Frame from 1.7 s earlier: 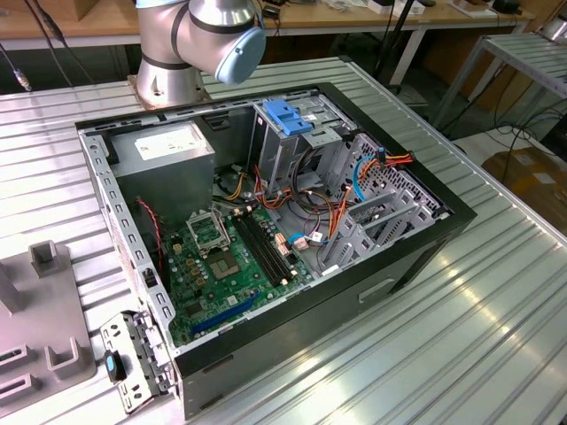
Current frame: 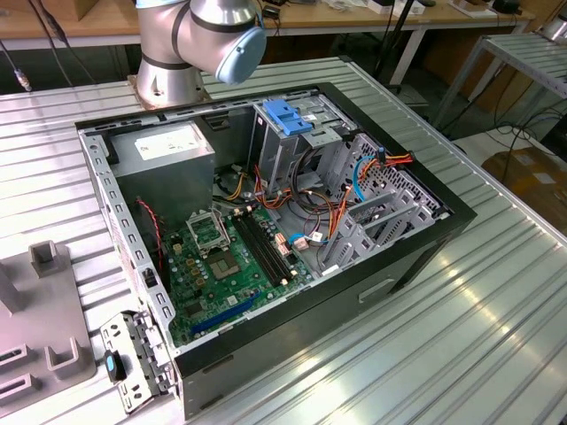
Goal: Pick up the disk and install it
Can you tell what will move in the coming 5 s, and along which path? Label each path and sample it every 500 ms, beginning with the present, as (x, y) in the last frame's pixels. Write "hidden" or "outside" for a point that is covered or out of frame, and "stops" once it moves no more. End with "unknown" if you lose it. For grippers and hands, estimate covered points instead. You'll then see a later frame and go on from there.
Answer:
hard disk in blue caddy: hidden hidden hidden hidden hidden hidden hidden hidden (1, 127) (2, 122) (3, 116)

